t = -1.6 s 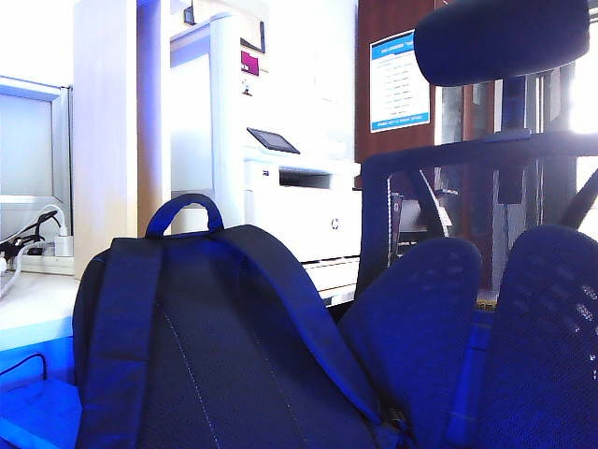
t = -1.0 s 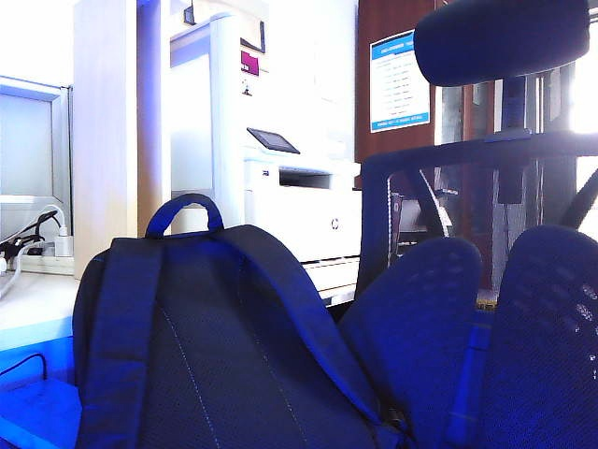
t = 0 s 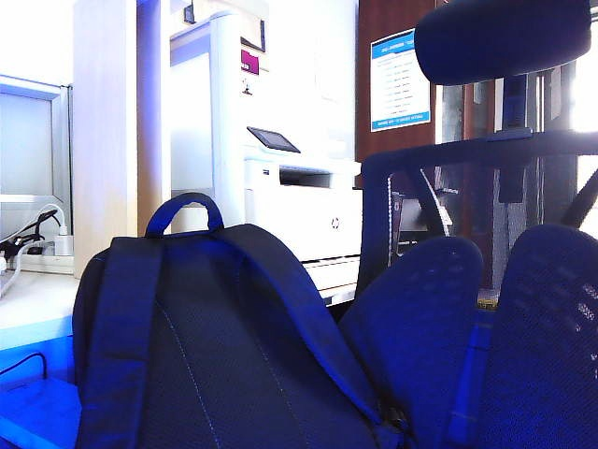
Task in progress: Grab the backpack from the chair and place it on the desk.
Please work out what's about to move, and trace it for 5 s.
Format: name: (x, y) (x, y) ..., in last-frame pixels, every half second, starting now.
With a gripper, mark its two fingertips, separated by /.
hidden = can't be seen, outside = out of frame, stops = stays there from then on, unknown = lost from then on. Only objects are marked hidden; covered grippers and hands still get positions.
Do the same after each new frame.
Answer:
dark backpack: (222, 355) (222, 355) (222, 355) (222, 355) (223, 355) (229, 354) (228, 354) (228, 353) (227, 348) (185, 304) (129, 245)
left gripper: outside outside (93, 105)/(35, 134) (139, 207)/(87, 229) (153, 271)/(106, 293) (155, 277)/(129, 291) (170, 259)/(135, 280) (174, 259)/(141, 272) (172, 246)/(146, 254) (159, 133)/(135, 141) (137, 30)/(114, 37)
right gripper: outside outside (479, 13)/(524, 45) (456, 50)/(503, 95) (421, 45)/(461, 108) (414, 21)/(445, 99) (410, 10)/(439, 92) (406, 8)/(433, 81) (397, 0)/(418, 55) (396, 0)/(416, 41) (395, 0)/(414, 23)

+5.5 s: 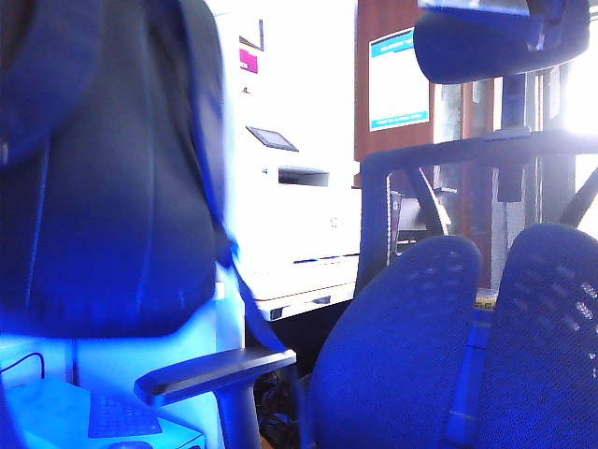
dark backpack: (101, 150) (41, 117) (16, 121) (9, 161) (15, 254) stops

